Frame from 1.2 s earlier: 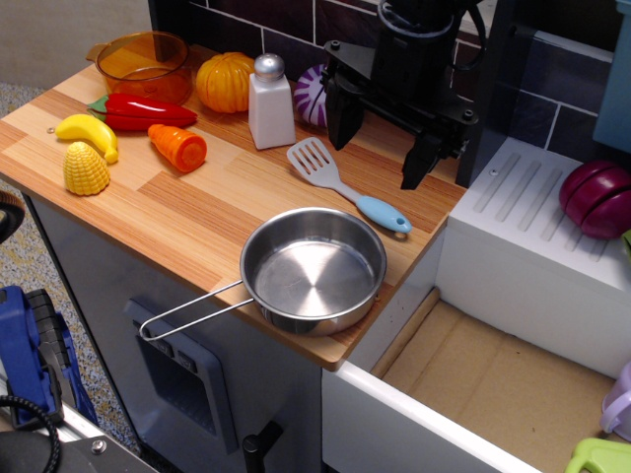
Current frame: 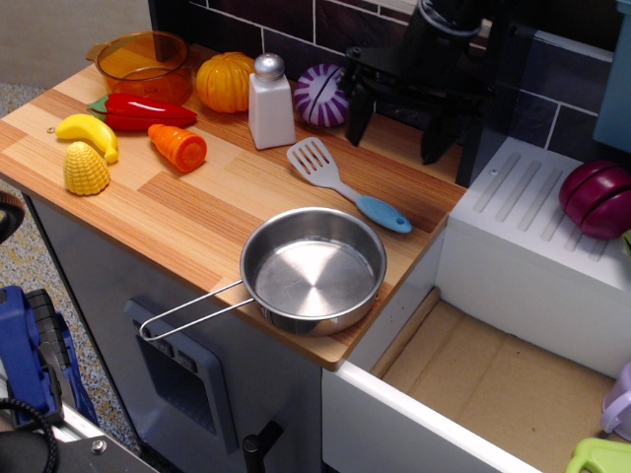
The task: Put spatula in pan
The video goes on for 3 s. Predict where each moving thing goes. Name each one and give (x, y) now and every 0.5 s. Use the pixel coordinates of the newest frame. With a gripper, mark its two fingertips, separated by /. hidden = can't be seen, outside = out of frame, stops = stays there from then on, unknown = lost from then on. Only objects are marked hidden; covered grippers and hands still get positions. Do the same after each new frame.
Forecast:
grey spatula with blue handle: (346, 185) (346, 185) (346, 185) (356, 177) (374, 162) (385, 147) (372, 129)
black robot gripper: (353, 144)/(428, 163) (362, 175)/(436, 189) (364, 194)/(438, 202) (371, 204)/(432, 209) (380, 213)/(419, 214) (390, 216)/(412, 216) (404, 200)/(425, 202)

